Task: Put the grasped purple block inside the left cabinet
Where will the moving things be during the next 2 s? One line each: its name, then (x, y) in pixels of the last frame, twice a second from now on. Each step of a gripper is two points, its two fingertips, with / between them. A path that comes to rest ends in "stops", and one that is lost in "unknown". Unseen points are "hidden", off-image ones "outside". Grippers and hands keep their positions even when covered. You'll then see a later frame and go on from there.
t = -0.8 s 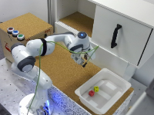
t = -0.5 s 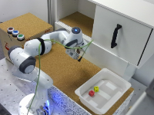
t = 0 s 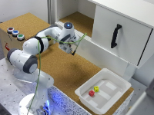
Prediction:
gripper: (72, 43)/(69, 41) (63, 36)/(61, 34) (65, 29)/(63, 28) (71, 26)/(69, 24) (76, 25)/(74, 24)

